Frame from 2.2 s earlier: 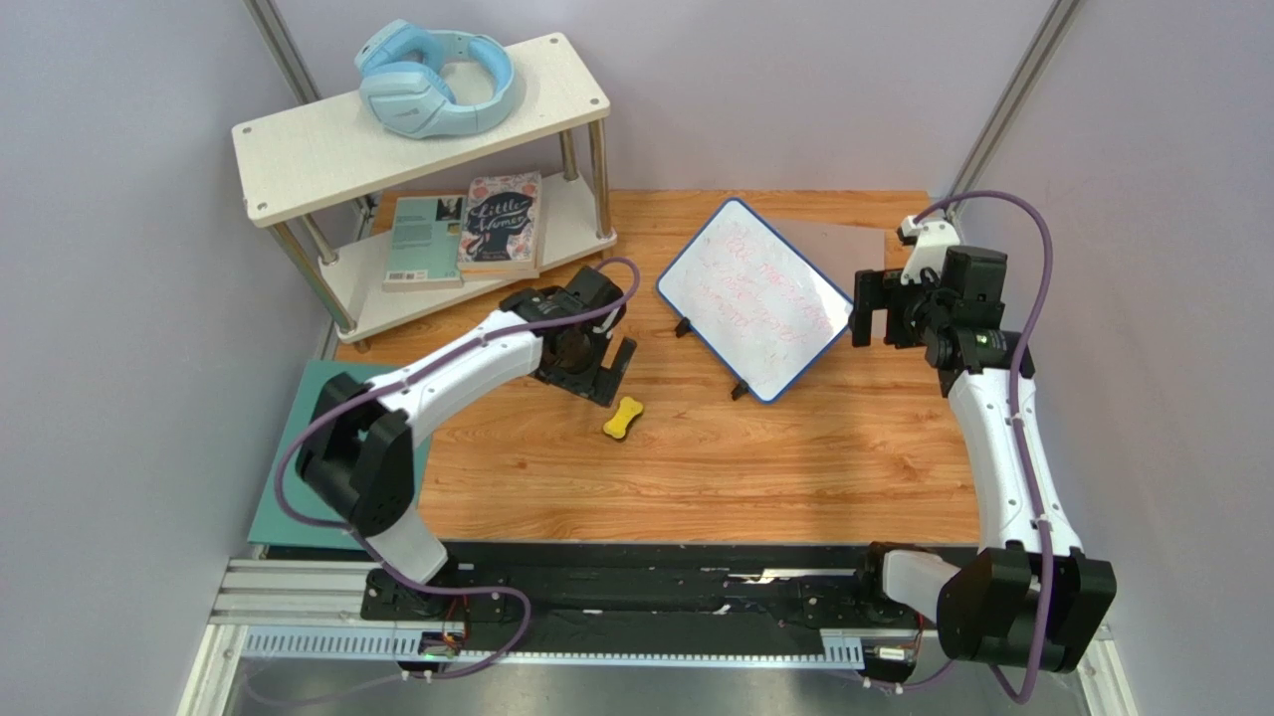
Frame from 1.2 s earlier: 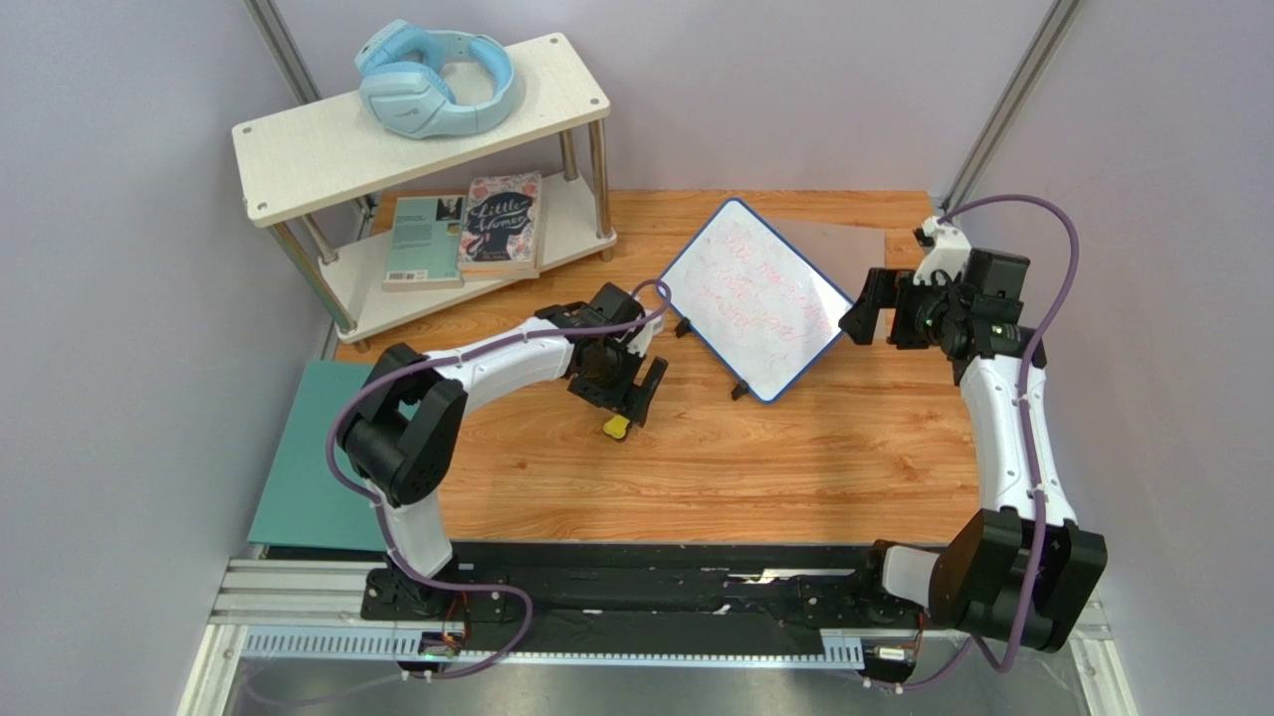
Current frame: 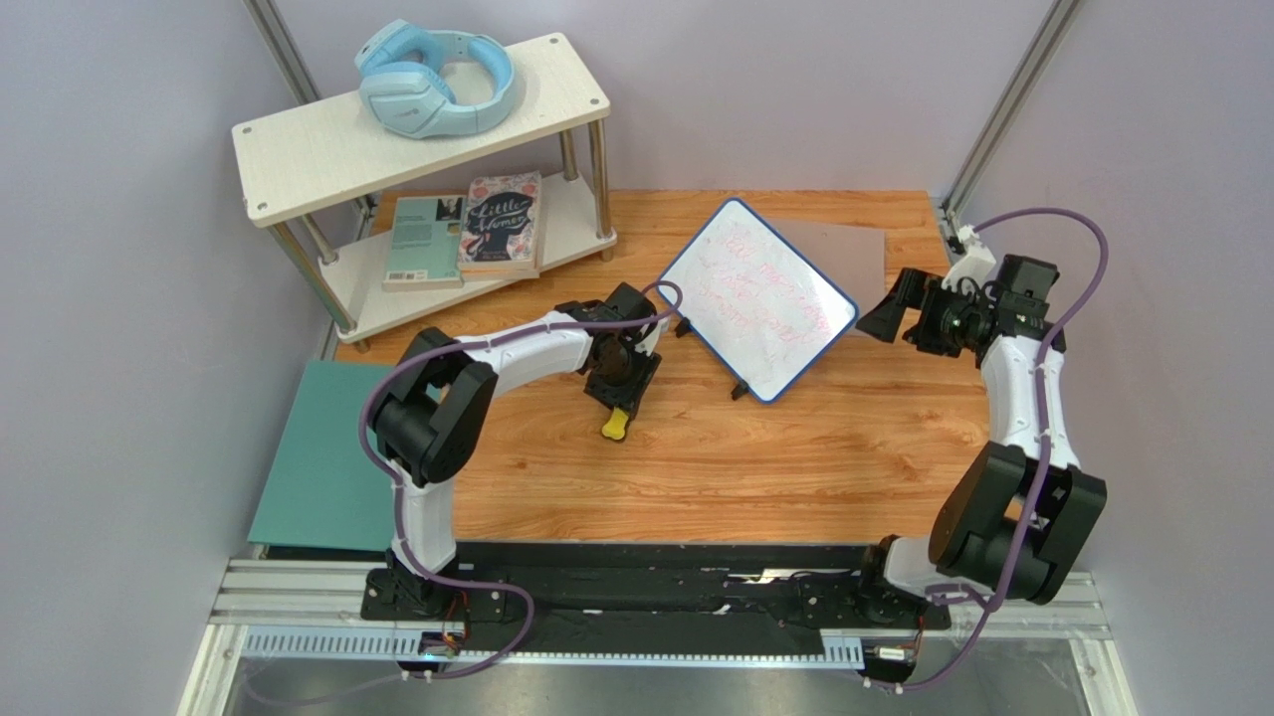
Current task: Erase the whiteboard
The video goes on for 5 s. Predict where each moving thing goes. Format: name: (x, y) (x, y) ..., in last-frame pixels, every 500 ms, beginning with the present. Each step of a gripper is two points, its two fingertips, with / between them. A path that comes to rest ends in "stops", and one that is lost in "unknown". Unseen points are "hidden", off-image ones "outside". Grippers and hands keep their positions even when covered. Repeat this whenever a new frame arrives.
yellow eraser: (619, 420) (617, 410) (644, 368) (661, 347) (677, 309) (706, 271) (735, 256) (774, 286) (778, 301) (732, 277) (752, 295)
left gripper: (611, 408)/(633, 418) (611, 398)/(633, 408) (638, 356)/(657, 366) (655, 335)/(674, 345) (670, 301)/(688, 310) (697, 268)/(715, 274) (725, 254)/(743, 260) (765, 282)/(782, 292) (770, 296)/(786, 306) (724, 274)/(741, 282) (743, 291)/(761, 301)
right gripper: (882, 342)/(856, 324) (890, 307)/(866, 291) (867, 310)/(850, 297) (835, 314)/(831, 308) (836, 319)/(832, 313) (837, 323)/(833, 317) (834, 326)/(830, 320) stops

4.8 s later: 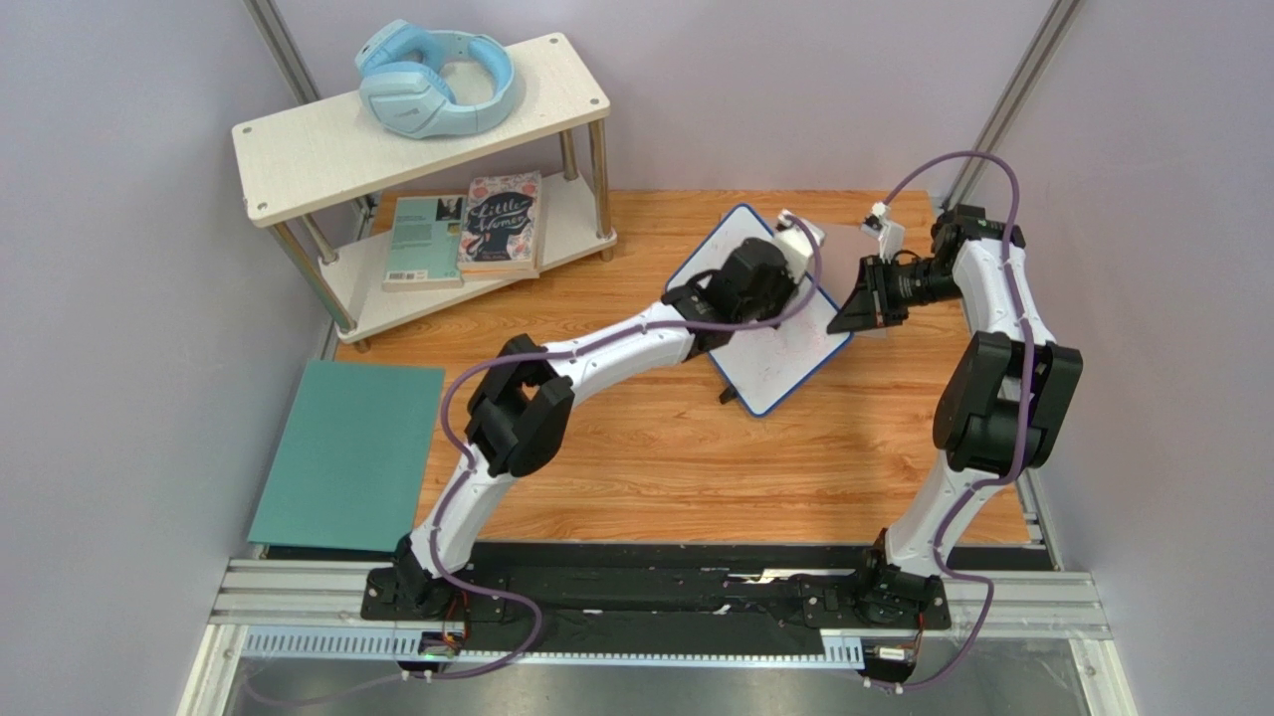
yellow eraser: (778, 302) (721, 287) (737, 310) (748, 311) (731, 287) (792, 314) (819, 325) (789, 335) (790, 356) (804, 389) (800, 417)
left gripper: (770, 298)/(786, 308) (711, 283)/(731, 292) (727, 306)/(745, 314) (738, 307)/(756, 313) (721, 287)/(739, 285) (784, 310)/(800, 317) (810, 319)/(826, 330) (781, 329)/(797, 341) (782, 348)/(798, 362) (798, 381)/(810, 397) (793, 407)/(806, 423)

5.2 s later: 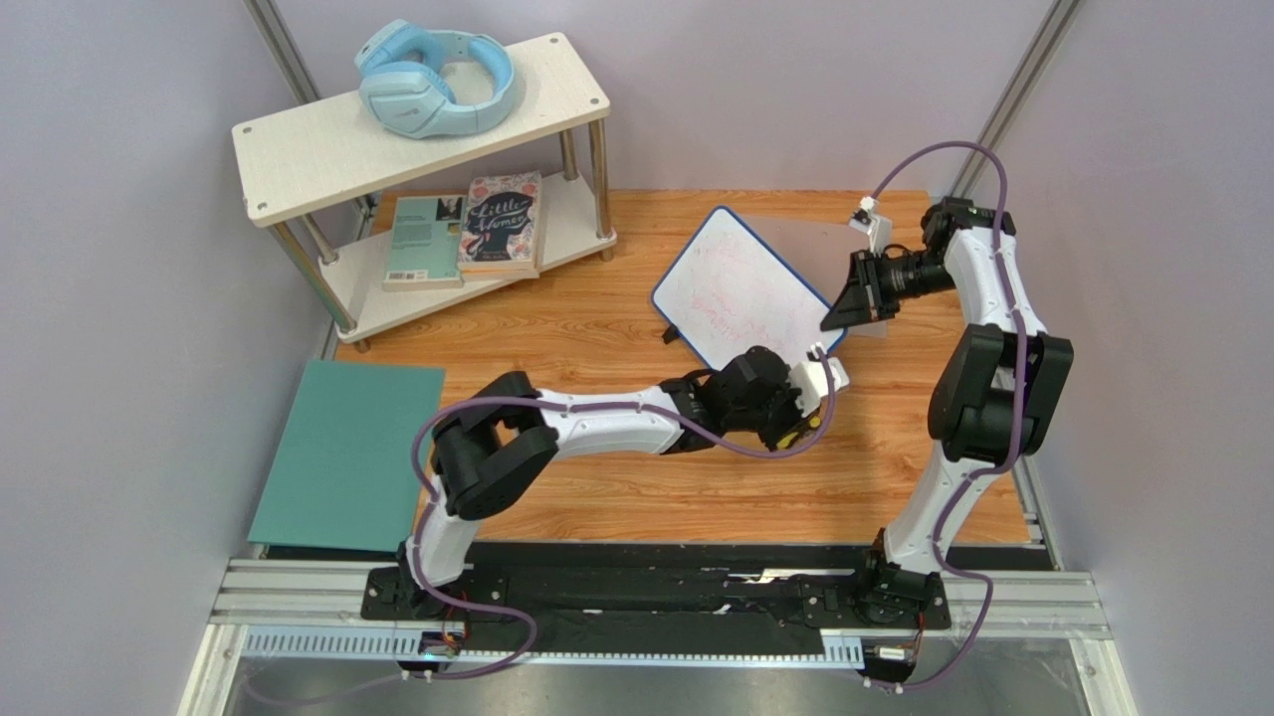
yellow eraser: (798, 430) (725, 329) (750, 341) (758, 355) (745, 346) (754, 353) (733, 313) (727, 321) (735, 350) (708, 318) (720, 321)
left gripper: (790, 420)/(804, 436) (717, 323)/(733, 335) (742, 334)/(758, 347) (749, 349)/(766, 360) (736, 340)/(753, 350) (746, 345)/(762, 358) (723, 308)/(740, 316) (717, 319)/(735, 321) (725, 349)/(743, 344) (698, 319)/(716, 310) (709, 324)/(727, 311)

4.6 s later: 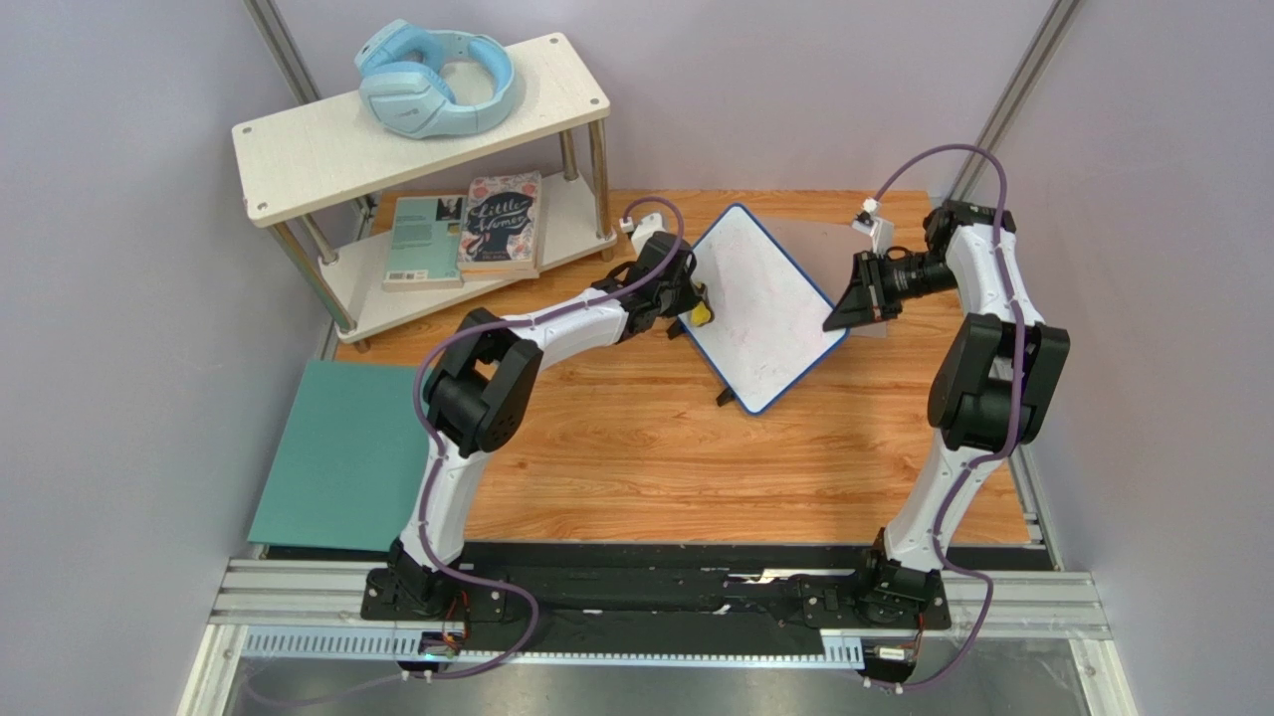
yellow eraser: (699, 306) (728, 326) (770, 371) (722, 344) (706, 326) (729, 318) (699, 297) (727, 303) (741, 287) (705, 299) (705, 278)
left gripper: (689, 308)/(707, 298) (716, 330)/(734, 316) (758, 373)/(774, 359) (711, 347)/(727, 333) (696, 329)/(712, 316) (718, 322)/(734, 308) (688, 302)/(703, 287) (717, 307)/(731, 293) (731, 291)/(746, 277) (695, 304)/(710, 289) (695, 283)/(709, 268)

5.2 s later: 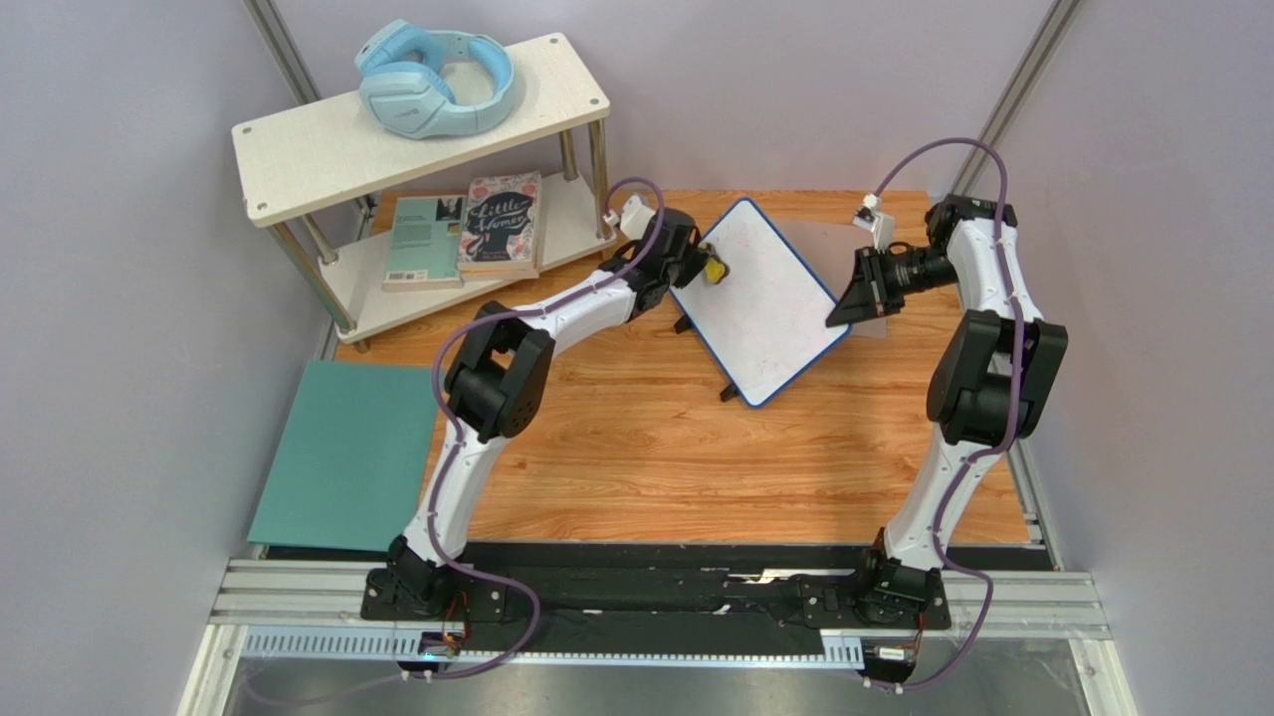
yellow eraser: (711, 264) (750, 238) (709, 266) (749, 232) (725, 253) (697, 259) (757, 227) (705, 306) (719, 296) (771, 274) (713, 308)
left gripper: (701, 268)/(715, 255) (740, 242)/(755, 228) (699, 270)/(713, 256) (739, 236)/(755, 222) (715, 255)/(731, 245) (687, 263)/(703, 252) (747, 230)/(765, 219) (695, 310)/(712, 296) (709, 298)/(727, 288) (761, 276)/(779, 266) (703, 312)/(719, 300)

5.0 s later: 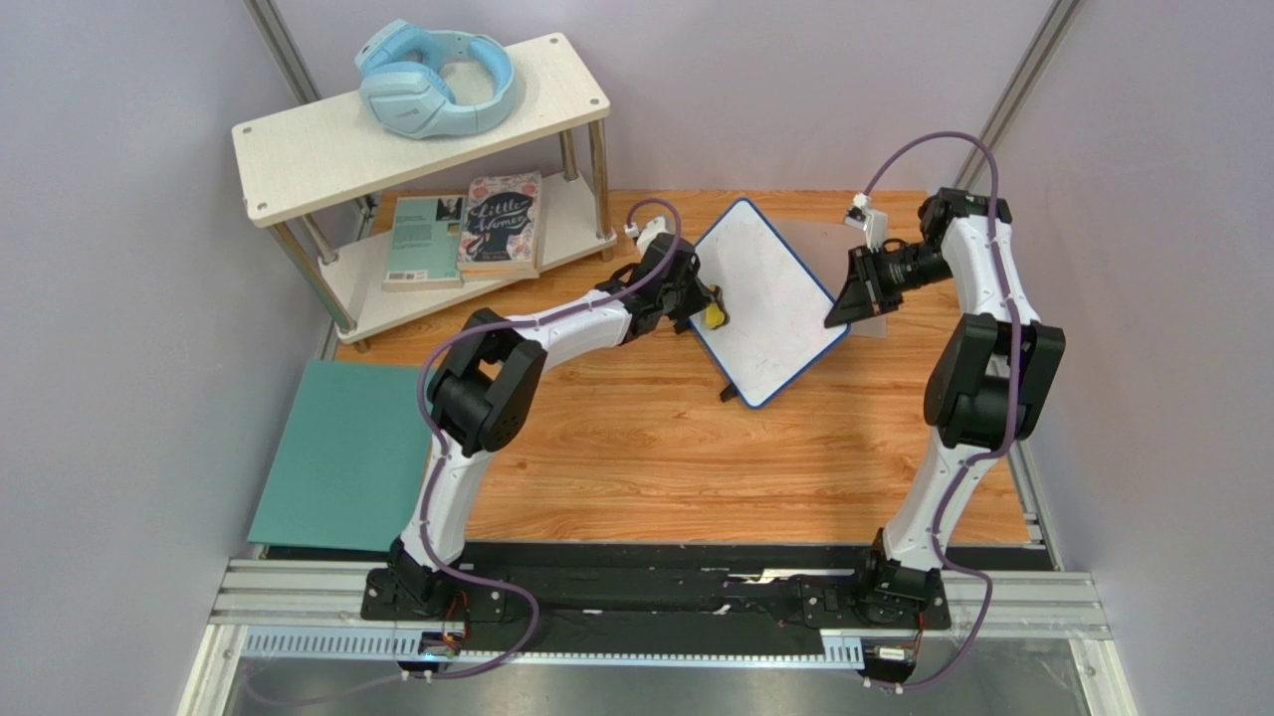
yellow eraser: (713, 308) (765, 305) (812, 323) (791, 325) (694, 326) (680, 315) (637, 282) (615, 346) (636, 364) (629, 390) (646, 366)
left gripper: (703, 312)/(719, 300) (755, 305)/(774, 300) (802, 323)/(822, 317) (781, 325)/(801, 318) (684, 328)/(702, 318) (670, 315)/(687, 309) (629, 290)/(643, 274) (605, 348)/(625, 344) (624, 361)/(649, 362) (611, 380)/(643, 386) (624, 365)/(658, 353)
right gripper: (828, 328)/(824, 322) (828, 328)/(824, 322) (832, 328)/(828, 322) (829, 328)/(825, 322) (824, 326)/(820, 320) (822, 324)/(818, 318) (826, 328)/(818, 322) (828, 334)/(818, 326) (846, 325)/(825, 321) (866, 308)/(836, 302) (718, 323)/(695, 328)

